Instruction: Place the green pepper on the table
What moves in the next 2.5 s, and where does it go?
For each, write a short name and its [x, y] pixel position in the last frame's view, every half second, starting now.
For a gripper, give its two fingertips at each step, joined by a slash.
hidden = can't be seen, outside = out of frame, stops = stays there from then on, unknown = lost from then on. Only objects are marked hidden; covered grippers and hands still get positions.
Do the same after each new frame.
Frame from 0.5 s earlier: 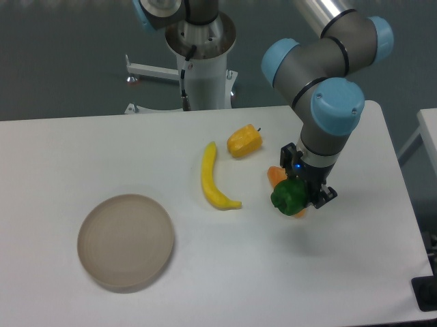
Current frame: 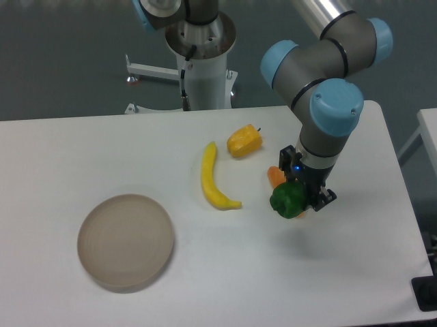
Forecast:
green pepper: [289, 200] [267, 228] [233, 249] [234, 258] stops
gripper: [298, 198]/[298, 198] [277, 225]/[277, 225] [240, 244]/[239, 243] [252, 264]/[225, 238] [290, 237]/[261, 210] [305, 206]/[282, 175]

